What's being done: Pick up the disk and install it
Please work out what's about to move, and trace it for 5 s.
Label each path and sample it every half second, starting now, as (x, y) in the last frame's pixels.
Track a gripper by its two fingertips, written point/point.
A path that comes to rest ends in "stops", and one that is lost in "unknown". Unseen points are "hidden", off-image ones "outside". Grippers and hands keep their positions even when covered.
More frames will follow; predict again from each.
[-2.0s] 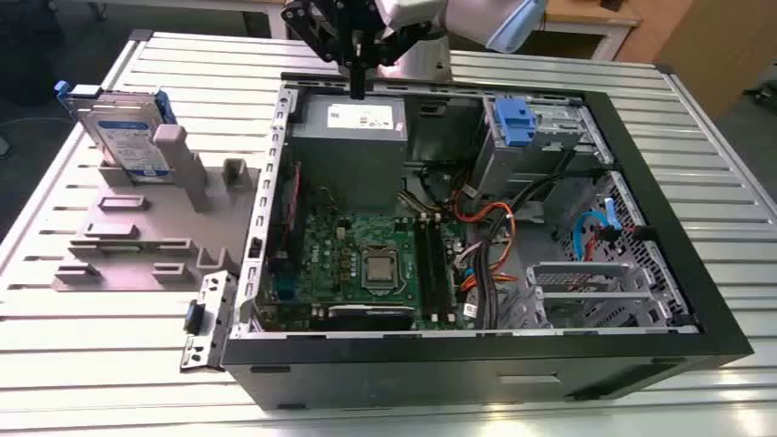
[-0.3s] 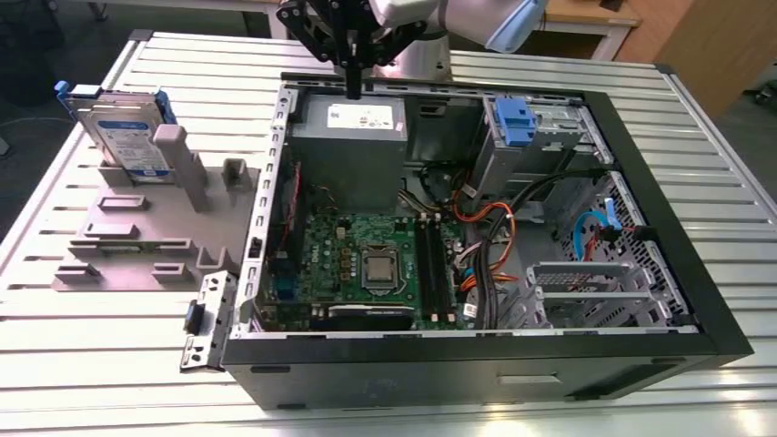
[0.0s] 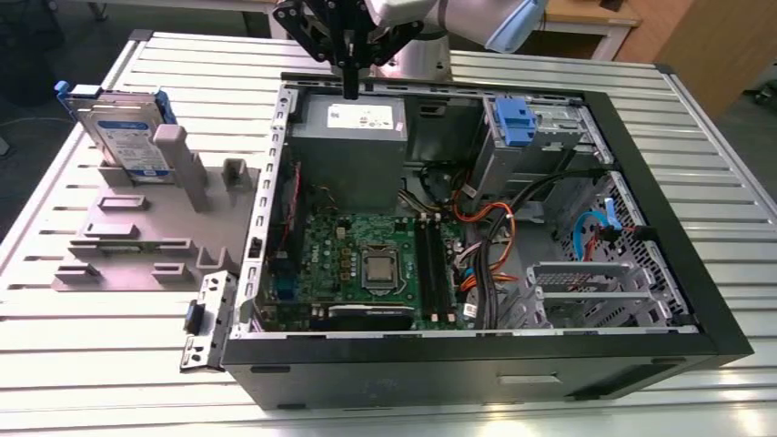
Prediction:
gripper: (356, 96)/(355, 96) (355, 96)/(354, 96) (354, 96)/(353, 96) (351, 97)/(351, 97) (347, 97)/(346, 97) (345, 97)/(345, 97) (344, 97)/(343, 97) stops

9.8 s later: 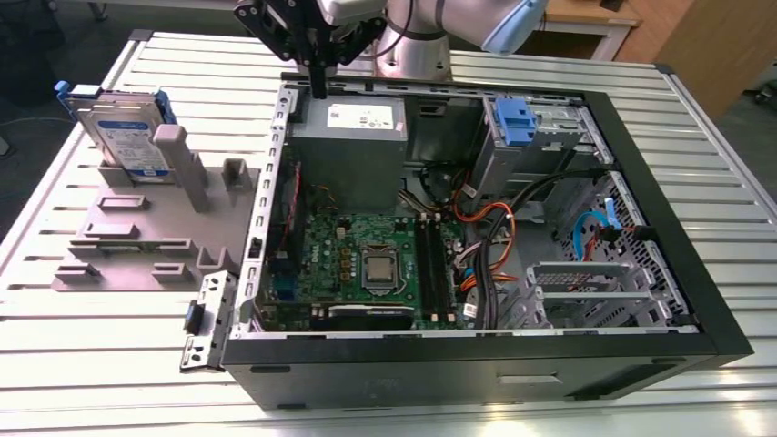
gripper: (325, 96)/(325, 96) (323, 96)/(323, 96) (320, 96)/(320, 96) (317, 95)/(316, 95) (315, 95)/(314, 95) (314, 95)/(313, 95) (311, 95)/(311, 95) stops

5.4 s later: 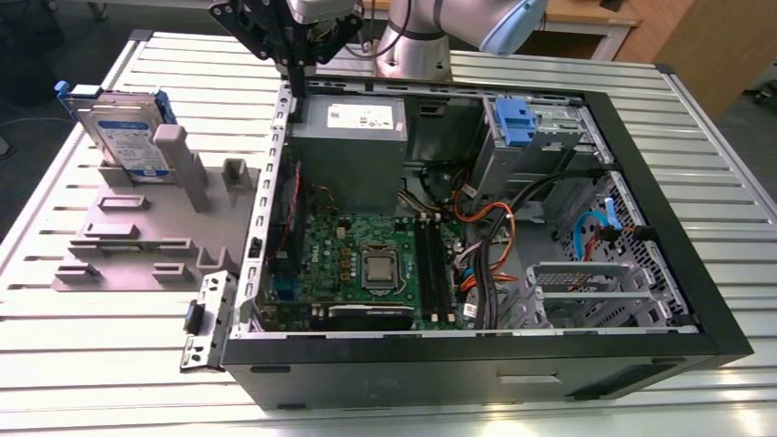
gripper: (306, 95)/(305, 95) (305, 95)/(304, 95) (303, 95)/(303, 95) (303, 95)/(302, 95) (302, 95)/(301, 95) (302, 95)/(301, 95) (300, 95)/(299, 95) (296, 95)/(295, 95) (292, 95)/(292, 95) (288, 95)/(288, 95) (286, 95)/(285, 95)

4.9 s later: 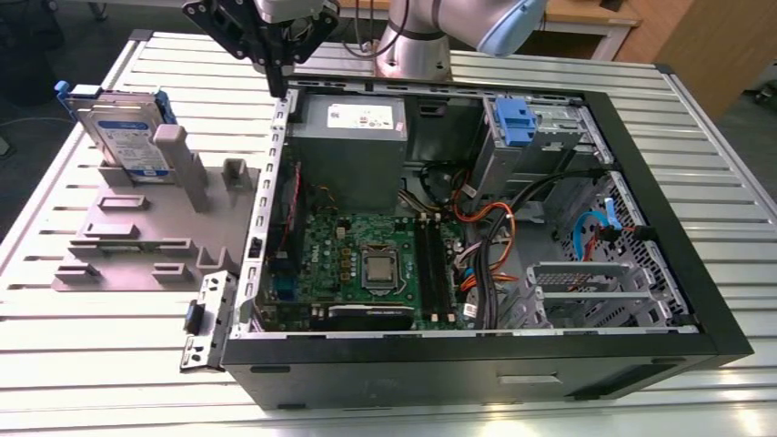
gripper: (286, 95)/(285, 95) (285, 95)/(285, 95) (285, 95)/(284, 95) (278, 92)/(278, 92) (267, 90)/(267, 90) (256, 89)/(256, 89) (249, 89)/(249, 89) (241, 89)/(241, 89) (233, 89)/(233, 89) (227, 89)/(227, 89) (227, 89)/(226, 89)

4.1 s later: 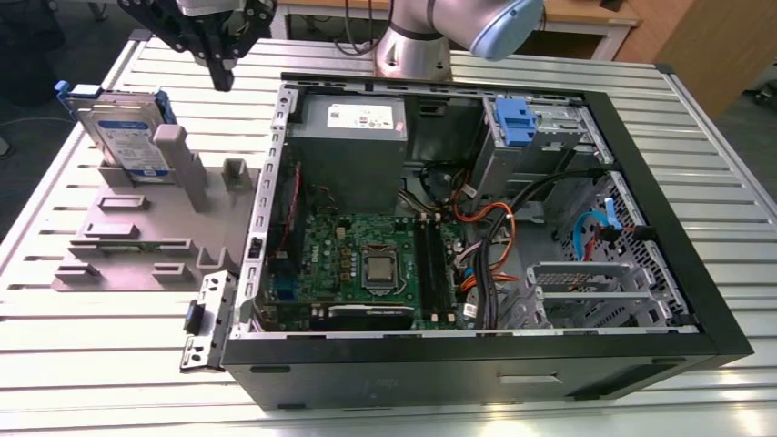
gripper: (232, 89)/(231, 89) (227, 89)/(227, 89) (227, 89)/(226, 89) (223, 89)/(223, 89) (214, 88)/(213, 88) (197, 85)/(197, 85) (179, 83)/(179, 82) (159, 81)/(158, 81) (139, 80)/(139, 80) (121, 79)/(120, 79) (119, 79)/(118, 79)

